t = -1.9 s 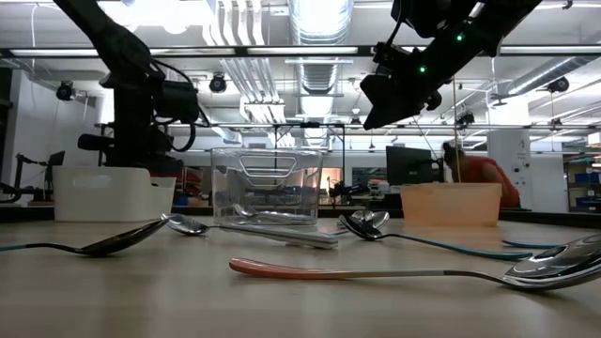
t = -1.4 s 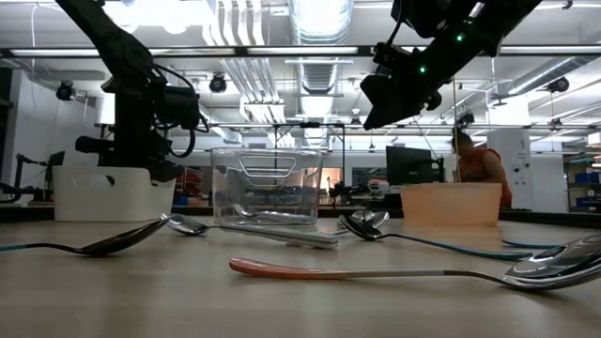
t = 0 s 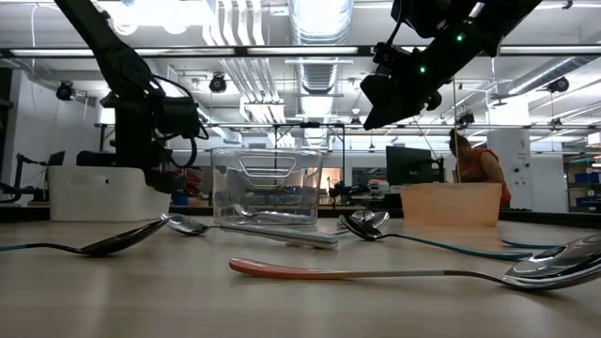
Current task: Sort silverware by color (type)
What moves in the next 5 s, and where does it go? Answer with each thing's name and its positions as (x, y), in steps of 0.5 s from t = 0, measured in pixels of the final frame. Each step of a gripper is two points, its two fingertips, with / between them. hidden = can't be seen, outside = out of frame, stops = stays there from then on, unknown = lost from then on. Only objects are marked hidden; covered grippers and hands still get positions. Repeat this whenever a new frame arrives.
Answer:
pink-handled spoon: hidden hidden (146, 126) hidden (222, 11) (232, 15) (245, 16) (258, 14) (278, 20) (313, 68) (358, 173)
robot's left gripper: (134, 214)/(135, 214) (142, 183)/(143, 183) (193, 90)/(193, 90) outside outside outside outside outside outside (269, 32)/(269, 22) (272, 27)/(269, 17)
robot's right gripper: (365, 129)/(373, 128) (365, 129)/(373, 128) (342, 111)/(348, 113) (295, 11)/(295, 24) (243, 0)/(245, 21) (229, 10)/(233, 28) (231, 24)/(232, 25) (247, 34)/(247, 34) (272, 39)/(272, 39) (301, 46)/(301, 46) (322, 50)/(322, 50)

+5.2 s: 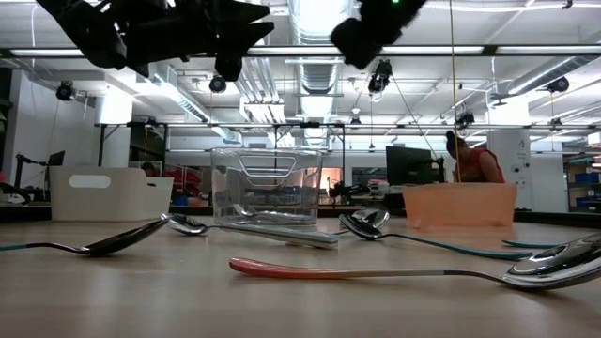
pink-handled spoon: (362, 219) (367, 222) (367, 222) (367, 222) (374, 191) (384, 139) (395, 88) (386, 61) (373, 56) (371, 62) (370, 69)
robot's left gripper: (271, 23)/(267, 12) (272, 19)/(267, 6) (259, 14)/(253, 2) (234, 19)/(229, 11) (231, 20)/(226, 12) (232, 25)/(226, 17) (246, 23)/(242, 13) (287, 9)/outside (327, 25)/(330, 4) (339, 35)/(343, 20) (342, 32)/(344, 25)
robot's right gripper: (348, 65)/(348, 65) (368, 124)/(368, 124) (386, 171)/(393, 171) (385, 206)/(405, 207) (392, 232)/(404, 232) (401, 226)/(402, 226) (395, 102)/(395, 102) (370, 57)/(371, 57) (362, 48)/(362, 48) (361, 53)/(361, 53) (358, 63)/(358, 63)

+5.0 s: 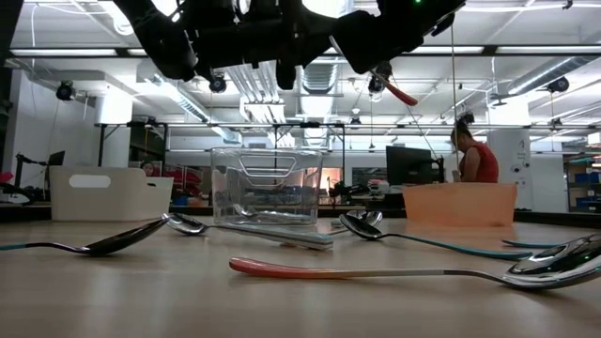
pink-handled spoon: (370, 69) (370, 67) (364, 61) (297, 61) (177, 95) (137, 134) (132, 155) (134, 168) (136, 173) (136, 178) hidden
robot's left gripper: (342, 32)/(344, 25) (343, 39)/(344, 36) (341, 32)/(341, 31) (305, 41)/(305, 41) (184, 81)/(184, 81) (147, 108)/(147, 108) (147, 136)/(147, 136) (143, 147)/(143, 147) (141, 154)/(141, 154) (139, 158)/(140, 158) (138, 164)/(139, 164)
robot's right gripper: (358, 63)/(358, 63) (358, 63)/(358, 63) (355, 63)/(359, 61) (348, 43)/(359, 40) (352, 34)/(362, 30) (354, 59)/(363, 55) (357, 64)/(366, 59) (359, 68)/(368, 63) stops

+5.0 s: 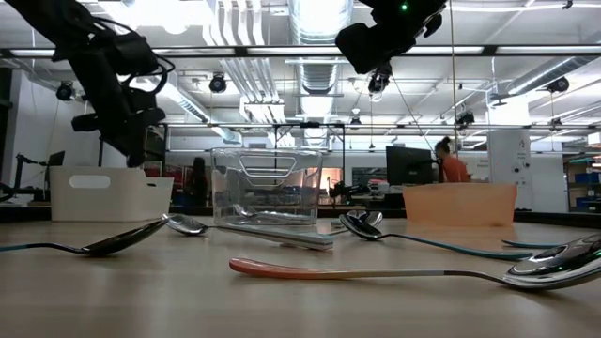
robot's left gripper: (138, 164)/(139, 164) (142, 174)/(143, 174) (141, 180)/(142, 180) (140, 181)/(141, 181) (138, 181)/(143, 181) (146, 167)/(151, 167) (195, 72)/(198, 68) (199, 34)/(201, 30) (207, 38)/(209, 34) (219, 20)/(220, 16) (222, 9)/(224, 8)
robot's right gripper: (358, 72)/(367, 67) (358, 72)/(367, 67) (358, 72)/(367, 67) (358, 72)/(367, 67) (358, 72)/(367, 67) (358, 72)/(366, 67) (332, 81)/(342, 86) (434, 119)/(444, 127) outside (565, 196)/(569, 197) (550, 245)/(550, 245)

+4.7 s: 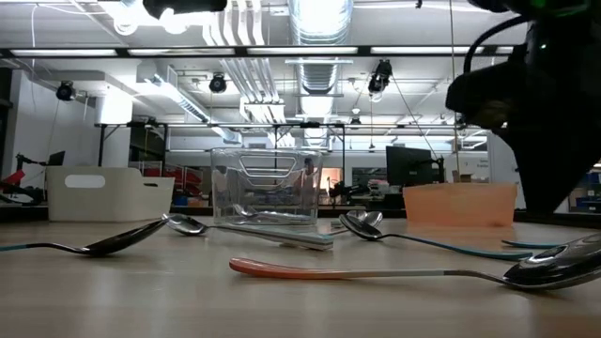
blue-handled spoon: (571, 244) hidden hidden hidden hidden hidden hidden (461, 142) (441, 149) (459, 154) (465, 173)
robot's left gripper: (223, 6)/(224, 4) (222, 8)/(224, 7) (223, 11)/(224, 10) (226, 15)/(227, 14) (228, 8)/(230, 7) (231, 6)/(233, 5) (232, 5)/(234, 4) (233, 7)/(235, 7) (228, 21)/(231, 21) (222, 10)/(227, 11) (222, 11)/(226, 11)
robot's right gripper: (550, 216)/(550, 216) outside outside outside outside outside outside (407, 138)/(407, 138) (432, 154)/(433, 154) (461, 157)/(461, 157) (460, 176)/(460, 176)

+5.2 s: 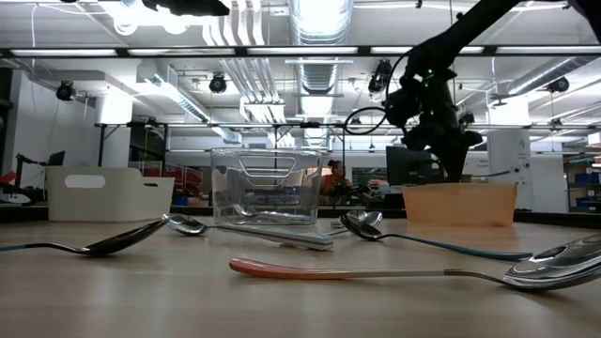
blue-handled spoon: (464, 177) (458, 178) (458, 179) (454, 187) hidden hidden hidden hidden hidden hidden hidden
robot's right gripper: (459, 181)/(459, 181) (451, 181)/(451, 181) (451, 181)/(451, 181) (451, 189)/(451, 189) (450, 192)/(450, 192) (451, 199)/(451, 199) (444, 202)/(445, 202) (450, 210)/(450, 209) (452, 215)/(452, 215) (449, 216)/(450, 216) (441, 199)/(445, 198)

